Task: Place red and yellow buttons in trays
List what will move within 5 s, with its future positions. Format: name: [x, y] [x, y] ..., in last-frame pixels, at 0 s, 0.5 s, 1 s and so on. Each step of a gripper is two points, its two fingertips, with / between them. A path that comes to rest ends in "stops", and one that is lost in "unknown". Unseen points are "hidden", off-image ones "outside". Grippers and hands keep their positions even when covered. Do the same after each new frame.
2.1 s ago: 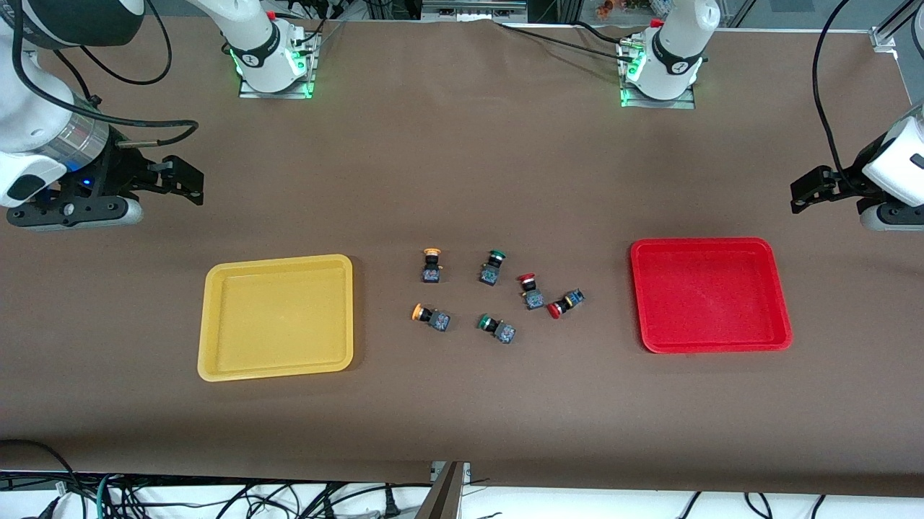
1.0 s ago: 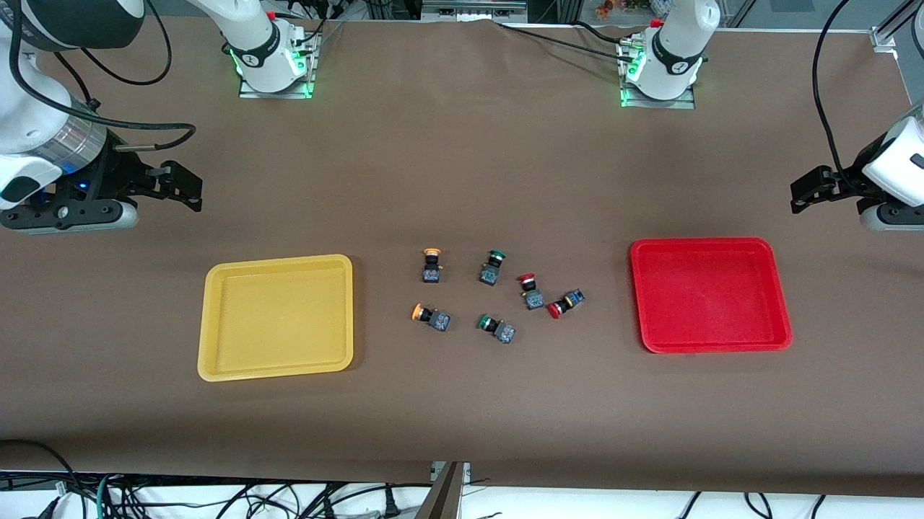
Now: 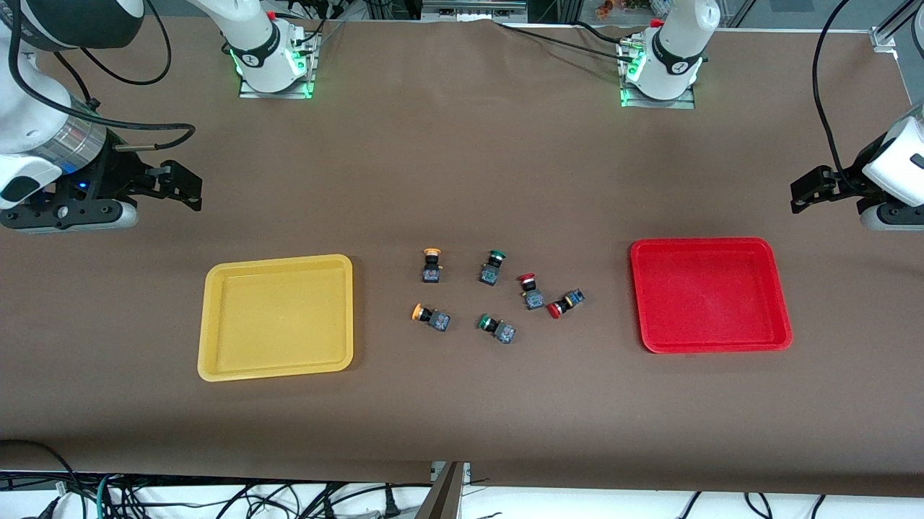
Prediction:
yellow push button: [432, 265] [432, 265] [432, 265] [432, 265] [432, 265] [432, 265] [432, 265] [379, 276] [296, 304] [297, 314] [297, 319]
robot's left gripper: [796, 207]/[856, 207] [795, 207]/[856, 207] [790, 207]/[850, 208] [788, 205]/[848, 206] [788, 205]/[848, 206] [775, 199]/[832, 202] [703, 214]/[753, 225] [638, 261]/[675, 289] [577, 284]/[606, 314] [555, 290]/[581, 319] [558, 299]/[570, 312]
robot's right gripper: [139, 210]/[197, 206] [197, 208]/[253, 199] [237, 221]/[288, 210] [322, 249]/[367, 243] [394, 264]/[433, 267] [419, 266]/[454, 270] [425, 265]/[442, 267] [363, 275]/[381, 273] [283, 303]/[301, 299] [290, 314]/[307, 311] [284, 320]/[313, 314]

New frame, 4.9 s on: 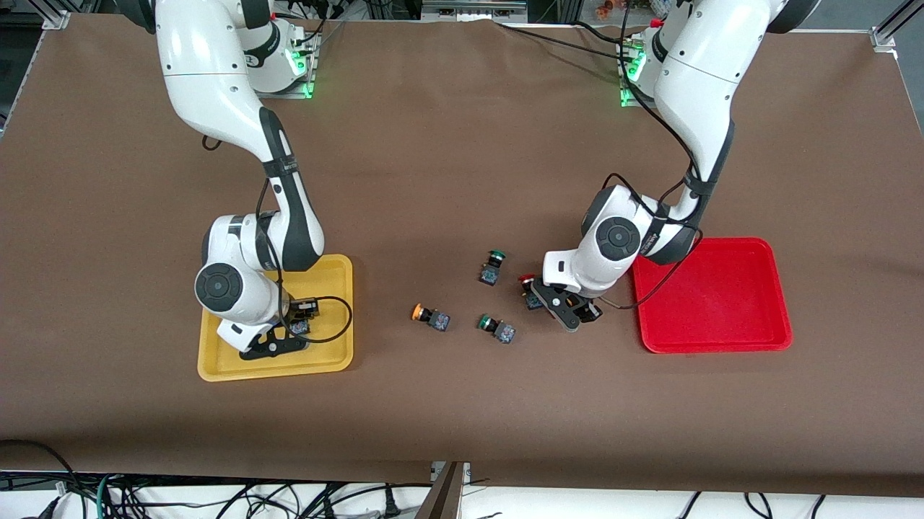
yellow push button: [430, 317] [430, 317] [430, 317] [430, 317] [426, 317] [382, 312] [337, 307] [315, 306] stops
red push button: [531, 291] [531, 291] [531, 291] [531, 291] [531, 291] [531, 291] [531, 291] [531, 291] [531, 291] hidden [697, 282]
robot's left gripper: [557, 296]/[573, 315] [584, 296]/[593, 306] [699, 285]/[712, 294] [680, 287]/[699, 300] [655, 280]/[694, 299] [566, 282]/[607, 281] [525, 296]/[561, 291] [520, 298]/[555, 295] [529, 302]/[545, 301] [597, 298]/[615, 299] [697, 285]/[715, 288]
robot's right gripper: [286, 320]/[310, 315] [308, 316]/[340, 306] [391, 328]/[424, 301] [428, 327]/[455, 300] [433, 327]/[456, 306] [398, 328]/[412, 316] [327, 319]/[342, 307] [304, 313]/[319, 305] [297, 313]/[327, 300] [265, 279]/[310, 268] [201, 195]/[254, 187]

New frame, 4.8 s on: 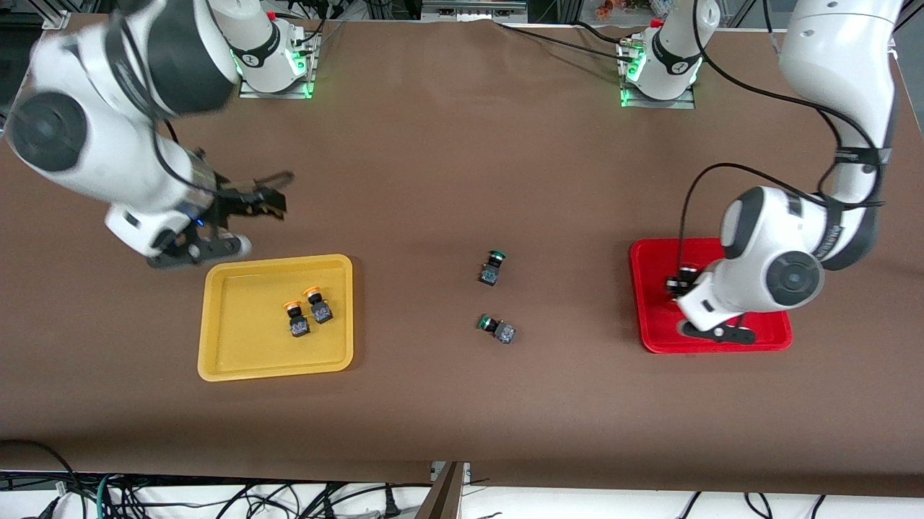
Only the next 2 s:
red push button: [687, 281] [713, 284] [706, 287] stops
robot's left gripper: [671, 289]/[690, 291] [702, 288]/[719, 291] [694, 292]/[730, 299] [766, 306]/[817, 313] [826, 252]/[888, 256]
robot's right gripper: [227, 224]/[278, 215] [187, 179]/[240, 172] [165, 178]/[219, 171] [141, 182]/[200, 175] [119, 185]/[183, 179]

